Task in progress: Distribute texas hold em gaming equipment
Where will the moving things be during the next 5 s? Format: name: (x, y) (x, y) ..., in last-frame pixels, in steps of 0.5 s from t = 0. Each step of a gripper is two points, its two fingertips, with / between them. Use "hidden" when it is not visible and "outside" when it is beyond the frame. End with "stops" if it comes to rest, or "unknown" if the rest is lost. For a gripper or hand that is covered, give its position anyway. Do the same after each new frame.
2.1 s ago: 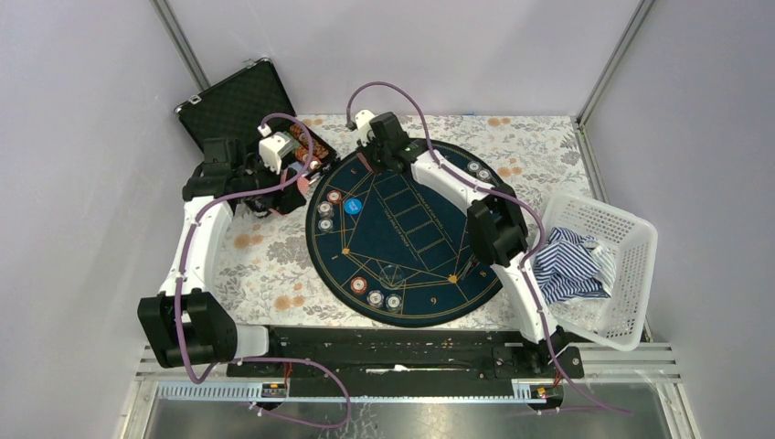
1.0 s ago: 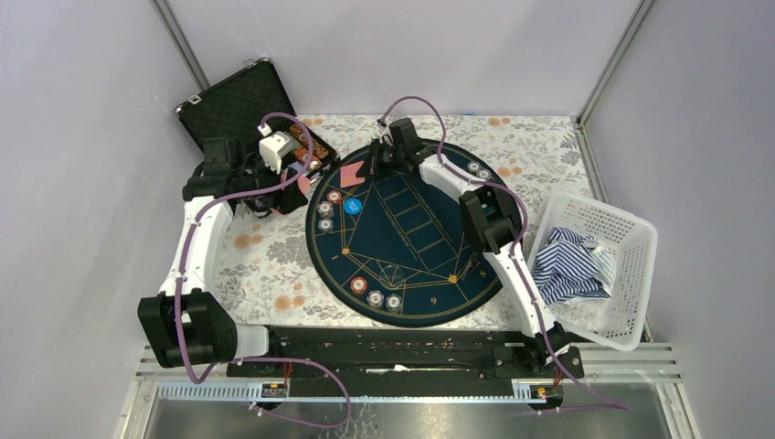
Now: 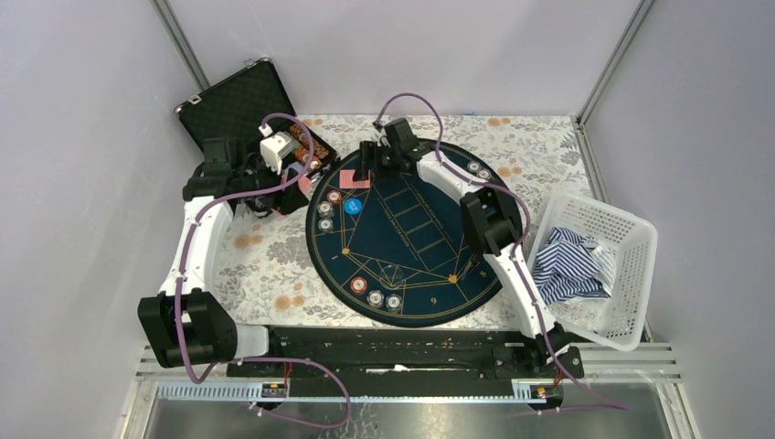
red-backed card deck: (303, 184) (334, 205) (356, 223) (363, 227) stops
red-backed playing card: hidden hidden hidden hidden (367, 227) (369, 225) (370, 224) (375, 222) (403, 205) (454, 203) (474, 209)
robot's left gripper: (292, 188)/(308, 200) (325, 207)/(336, 225) (347, 223)/(355, 244) (354, 226)/(363, 247) stops
robot's right gripper: (354, 179)/(375, 179) (379, 168)/(395, 169) (376, 209)/(387, 217) (365, 222)/(375, 226) (370, 227)/(376, 229) (375, 220)/(381, 222) (371, 226)/(375, 227) (380, 223)/(381, 223) (407, 207)/(407, 207) (470, 199)/(470, 199) (485, 215)/(485, 215)

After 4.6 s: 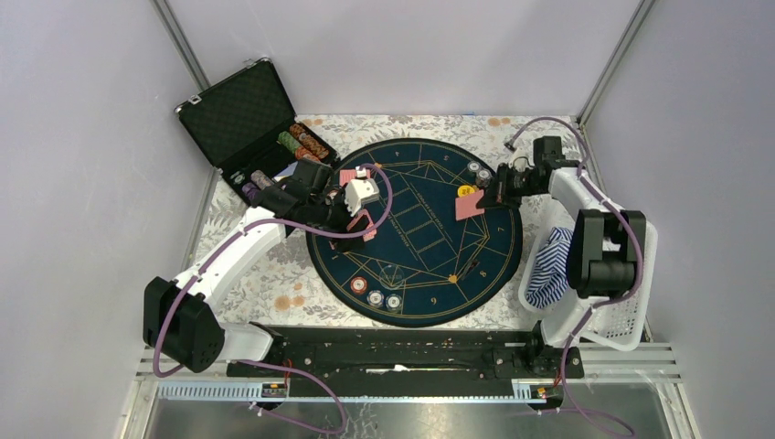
red-backed playing card: (470, 205) (475, 210) (481, 215) stops
robot's right gripper: (477, 206)/(477, 206) (488, 215)/(488, 215) (494, 215)/(505, 216) (478, 193)/(499, 195) (399, 209)/(412, 212) (370, 223)/(381, 226) (368, 226)/(374, 227) (375, 220)/(377, 221) (369, 221)/(376, 223) (370, 225)/(373, 226) (378, 219)/(379, 219)

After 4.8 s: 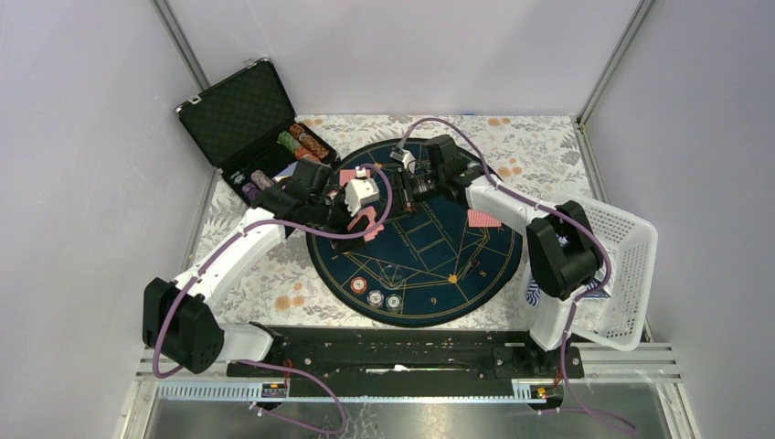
red-backed playing card: (369, 223) (370, 223) (370, 222) (375, 218) (382, 211) (397, 246) (412, 283) (419, 300) stops
robot's right gripper: (376, 220)/(377, 221) (376, 215)/(382, 218) (370, 226)/(373, 228) (379, 223)/(380, 223) (392, 213)/(392, 213) (420, 223)/(420, 223) (430, 281)/(430, 281) (427, 300)/(427, 300) (423, 290)/(426, 287) (419, 271)/(432, 258) (419, 189)/(442, 178)

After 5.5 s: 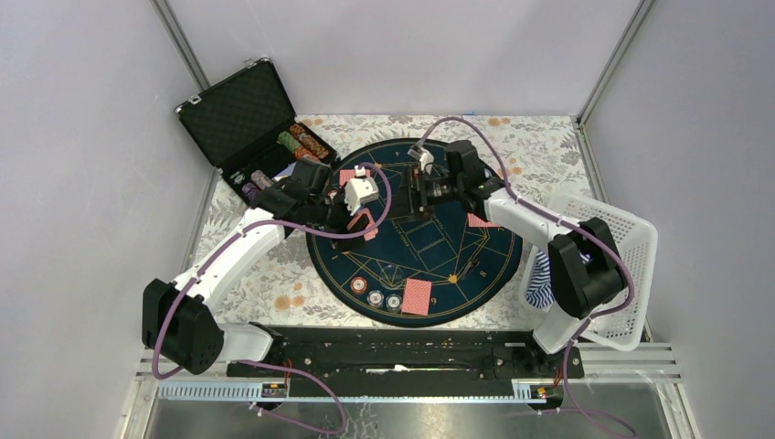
red-backed playing card: hidden hidden (367, 222) (368, 221) (368, 221) (369, 219) (369, 219) (369, 219) (372, 218) (376, 213) (394, 187)
robot's right gripper: (381, 216)/(393, 220) (368, 223)/(379, 228) (372, 222)/(376, 224) (373, 217)/(379, 220) (369, 224)/(372, 226) (378, 217)/(379, 217) (372, 215)/(377, 219) (369, 224)/(370, 226) (376, 219)/(377, 220) (384, 212)/(384, 212) (406, 186)/(406, 186)

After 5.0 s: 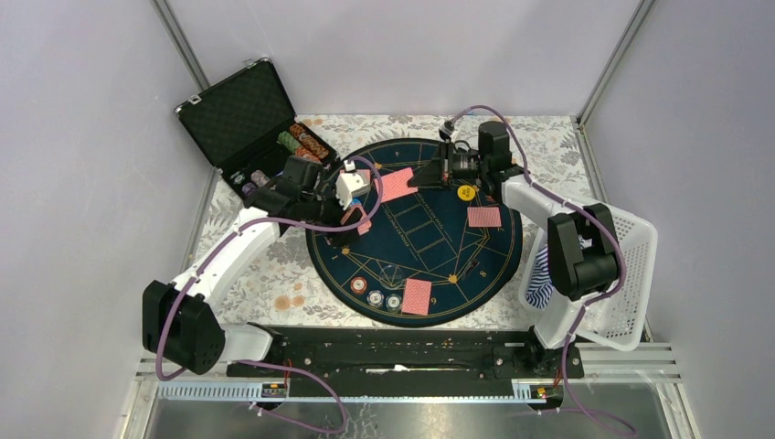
red-backed playing card: (396, 184) (369, 171) (354, 173) (350, 179) stops
robot's right gripper: (408, 184)/(408, 184) (384, 164)/(384, 164) (361, 177)/(361, 177) (358, 178)/(358, 178) (350, 180)/(358, 183) (359, 178)/(375, 183) (372, 170)/(382, 182) (380, 208)/(389, 216) (369, 232)/(378, 237) (372, 233)/(376, 236) (379, 226)/(384, 229)

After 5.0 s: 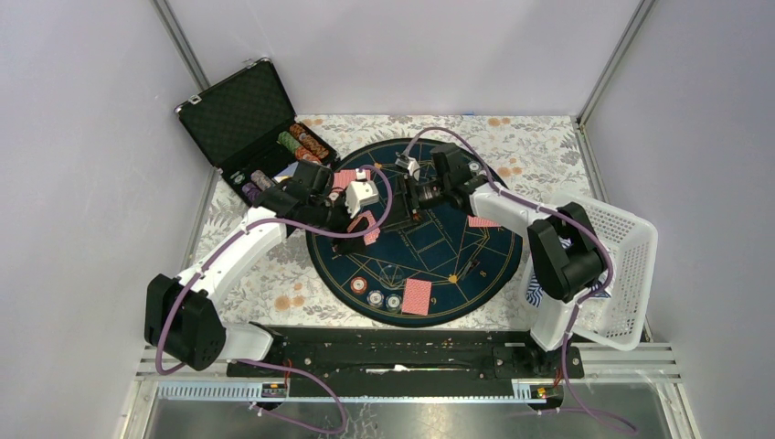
red-backed playing card: (368, 227) (368, 227) (368, 227) (370, 227) (371, 227) (376, 225) (394, 217) (447, 209) (481, 213) stops
robot's right gripper: (378, 225)/(384, 229) (373, 218)/(380, 224) (367, 229)/(371, 234) (371, 230)/(372, 232) (376, 227)/(378, 230) (383, 225)/(383, 226) (406, 215)/(406, 215) (462, 205)/(462, 205) (489, 214)/(489, 214) (497, 213)/(507, 215) (466, 189)/(482, 194)

